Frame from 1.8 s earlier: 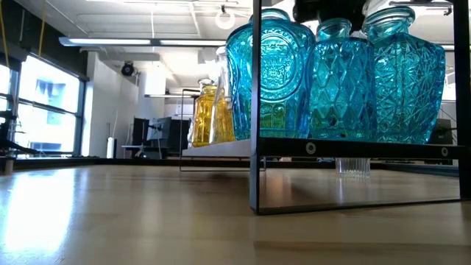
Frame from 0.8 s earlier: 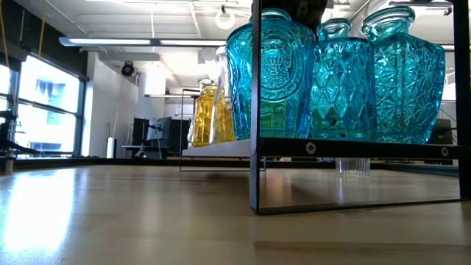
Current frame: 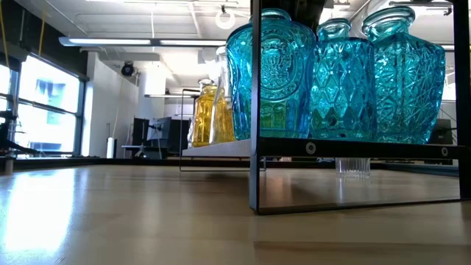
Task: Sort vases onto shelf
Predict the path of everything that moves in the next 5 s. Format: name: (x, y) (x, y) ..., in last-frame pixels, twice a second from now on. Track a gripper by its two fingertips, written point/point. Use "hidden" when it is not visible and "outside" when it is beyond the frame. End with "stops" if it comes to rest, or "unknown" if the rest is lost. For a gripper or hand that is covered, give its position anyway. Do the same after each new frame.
clear flared-neck glass vase: (230, 96) (230, 96) (230, 96) (230, 96) (230, 96) (230, 96) (230, 96) (228, 96) (224, 96) stops
robot's right gripper: (282, 82)/(282, 83) (279, 84)/(279, 86) (279, 87)/(279, 93) (269, 69)/(269, 76) (306, 75)/(306, 77) (304, 95)/(304, 95) (290, 91)/(290, 91) (281, 88)/(281, 88) (281, 88)/(281, 88) (283, 95)/(283, 95) (308, 97)/(308, 97)

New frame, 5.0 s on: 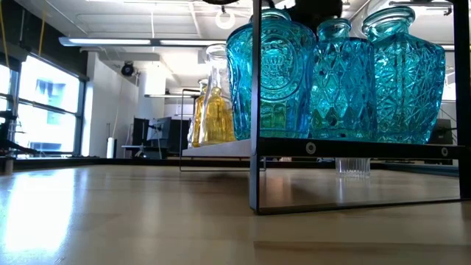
robot's right gripper: (308, 97)/(308, 97) (334, 67)/(334, 67) (345, 83)/(345, 83) (335, 87)/(335, 87) (338, 92)/(343, 97) (345, 107)/(348, 110) (347, 110)/(351, 113) (349, 106)/(353, 109) (351, 115)/(355, 117) (348, 123)/(352, 125) (357, 125)/(359, 126)

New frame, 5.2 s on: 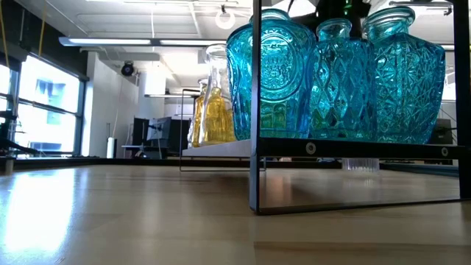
robot's right gripper: (357, 120)/(359, 122) (340, 85)/(343, 88) (320, 72)/(324, 77) (311, 78)/(315, 82) (310, 78)/(315, 84) (303, 82)/(308, 88) (302, 87)/(306, 92) (303, 91)/(307, 96) (302, 85)/(307, 91) (297, 80)/(303, 87) (290, 77)/(296, 84)

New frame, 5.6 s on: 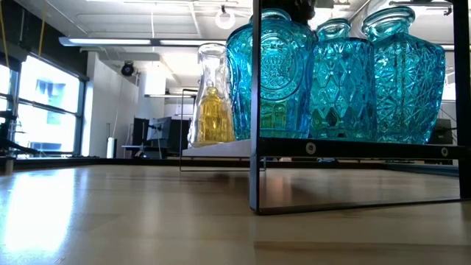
robot's left gripper: outside outside outside outside outside outside (93, 7)/outside (114, 61)/(113, 50) (117, 72)/(117, 62) (119, 74)/(120, 64) (120, 76)/(122, 66)
robot's right gripper: (277, 60)/(283, 68) (322, 61)/(323, 61) (308, 5)/(308, 5) outside outside outside outside outside outside outside (399, 12)/(399, 12)

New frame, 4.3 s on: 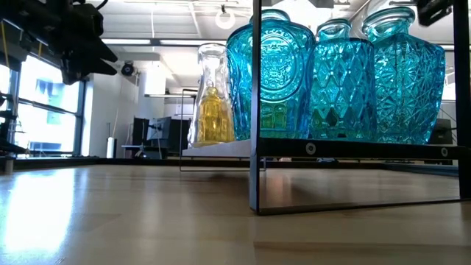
robot's left gripper: (117, 72)/(117, 62) (120, 75)/(122, 66) (119, 77)/(121, 68) (104, 43)/(103, 32) (119, 70)/(117, 58) (124, 70)/(120, 57) (123, 68)/(119, 55) (124, 73)/(120, 60) (126, 86)/(120, 79) (126, 90)/(121, 84) (126, 90)/(121, 84)
robot's right gripper: outside outside (397, 38)/(397, 38) (399, 41)/(398, 41) (398, 43)/(397, 43) (398, 44)/(398, 44) (398, 47)/(398, 47) (399, 47)/(399, 47) (409, 44)/(409, 44) stops

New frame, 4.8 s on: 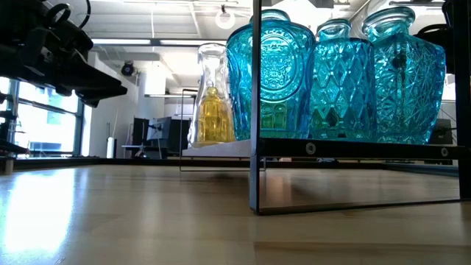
robot's left gripper: (126, 90)/(121, 84) (128, 87)/(123, 82) (129, 69)/(125, 62) stops
robot's right gripper: (410, 44)/(410, 44) (400, 49)/(400, 49) (357, 78)/(357, 78) (355, 85)/(355, 85) stops

